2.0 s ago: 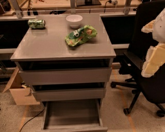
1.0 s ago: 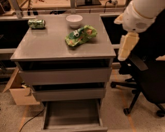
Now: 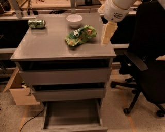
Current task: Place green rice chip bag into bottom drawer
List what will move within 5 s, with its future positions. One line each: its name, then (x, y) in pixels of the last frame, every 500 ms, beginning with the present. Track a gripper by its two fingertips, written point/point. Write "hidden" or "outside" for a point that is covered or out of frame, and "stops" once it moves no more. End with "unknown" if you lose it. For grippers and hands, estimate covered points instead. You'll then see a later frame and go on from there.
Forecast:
green rice chip bag: (81, 36) (81, 36) (81, 36) (81, 36) (81, 36) (81, 36) (81, 37) (81, 39) (83, 39) (89, 43) (91, 56)
robot gripper with yellow fingers: (104, 45)/(98, 11) (95, 43)/(89, 12) (89, 42)/(81, 13) (84, 41)/(75, 16) (84, 42)/(76, 21) (81, 39)/(78, 30) (80, 38)/(78, 33) (81, 40)/(79, 35) (83, 40)/(81, 35) (88, 43)/(86, 38) (90, 57)/(88, 52)

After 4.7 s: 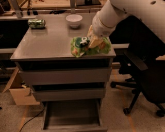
green rice chip bag: (90, 47) (92, 61) (92, 67) (93, 81) (93, 87) (94, 91) (94, 98) (92, 103) (91, 107) (88, 111) (84, 115)
robot gripper with yellow fingers: (89, 47)/(87, 42) (91, 62)/(89, 57) (92, 68)/(90, 63) (92, 81)/(90, 76) (93, 88)/(90, 83) (93, 92)/(91, 88) (94, 99)/(92, 94) (93, 105)/(90, 100) (91, 108)/(89, 103) (88, 112)/(86, 107) (83, 117)/(82, 112)

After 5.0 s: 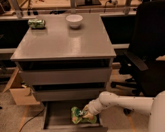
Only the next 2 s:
green rice chip bag: (84, 115) (79, 118) (76, 118) (75, 118) (75, 118)
robot gripper with yellow fingers: (83, 117)/(82, 112) (79, 119)/(77, 114) (76, 120)/(75, 115) (75, 120)/(74, 115) (75, 120)/(74, 114)

